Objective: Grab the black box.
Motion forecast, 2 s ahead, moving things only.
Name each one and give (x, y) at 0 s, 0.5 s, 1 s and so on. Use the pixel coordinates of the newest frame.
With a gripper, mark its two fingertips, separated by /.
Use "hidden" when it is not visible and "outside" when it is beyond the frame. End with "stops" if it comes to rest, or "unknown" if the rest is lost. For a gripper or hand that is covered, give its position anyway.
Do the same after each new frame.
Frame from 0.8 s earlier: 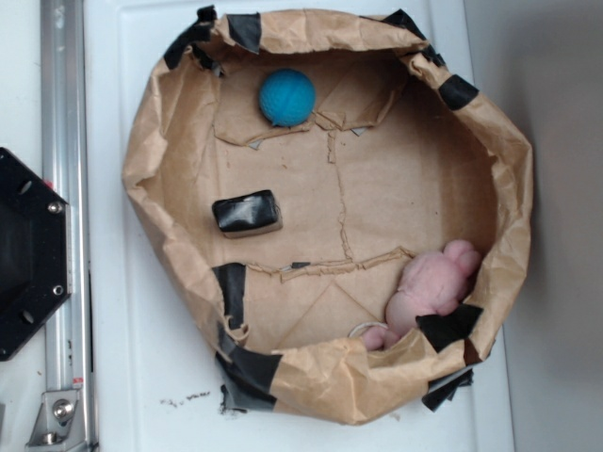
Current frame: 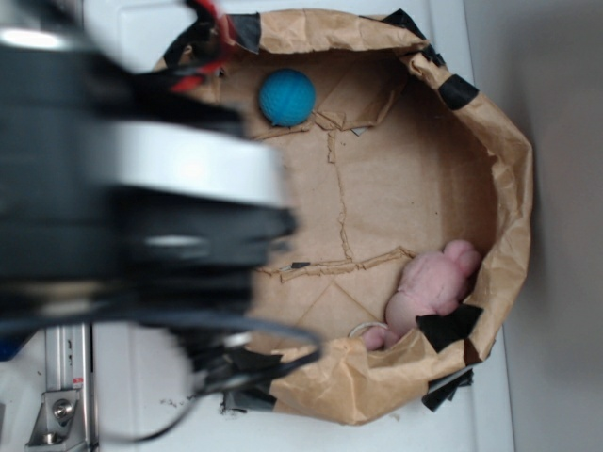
robot gripper: (193, 306)/(184, 118) (244, 261)/(234, 134) (241, 247)/(234, 169) (250, 218)/(243, 162) (264, 175)/(257, 113)

